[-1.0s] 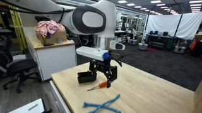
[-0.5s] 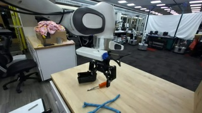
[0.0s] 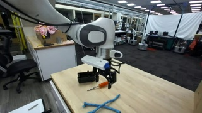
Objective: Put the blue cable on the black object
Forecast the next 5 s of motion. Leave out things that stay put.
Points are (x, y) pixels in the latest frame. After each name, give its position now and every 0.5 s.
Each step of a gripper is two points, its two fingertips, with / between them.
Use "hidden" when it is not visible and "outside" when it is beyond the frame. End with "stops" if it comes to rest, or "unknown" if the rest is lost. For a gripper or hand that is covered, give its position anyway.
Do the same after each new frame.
blue braided cable: (104, 104) (103, 104) (103, 104) (103, 104) (106, 104) (102, 101) (97, 93) (92, 84) (88, 75) (85, 74) (83, 74)
black two-finger gripper: (97, 82)/(110, 89) (99, 88)/(110, 95) (101, 95)/(110, 101) (103, 101)/(110, 107) (107, 102)/(110, 105) (105, 99)/(107, 100) (100, 91)/(102, 92) (95, 81)/(97, 82) (90, 72)/(92, 73) (86, 71)/(88, 72) (83, 72)/(85, 72)

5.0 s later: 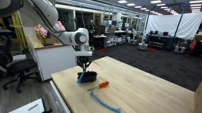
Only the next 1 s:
black two-finger gripper: (83, 72)/(85, 72) (85, 71)/(91, 71) (87, 70)/(96, 70)

